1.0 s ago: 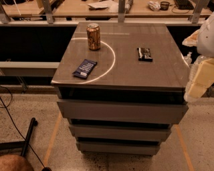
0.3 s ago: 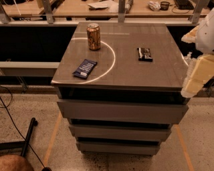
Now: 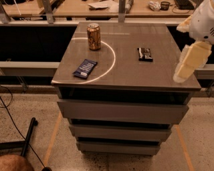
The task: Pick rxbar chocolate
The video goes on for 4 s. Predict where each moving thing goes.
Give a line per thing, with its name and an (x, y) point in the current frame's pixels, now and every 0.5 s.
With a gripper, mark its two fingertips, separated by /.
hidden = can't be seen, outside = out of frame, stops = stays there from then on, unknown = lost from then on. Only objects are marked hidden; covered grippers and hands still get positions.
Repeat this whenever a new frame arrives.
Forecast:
robot gripper: (178, 80)/(178, 29) (164, 57)/(175, 15) (150, 45)/(173, 12) (142, 48)/(166, 23) (135, 51)/(158, 31) (133, 56)/(156, 38) (134, 57)/(153, 45) (137, 57)/(148, 51) (138, 57)/(145, 54)

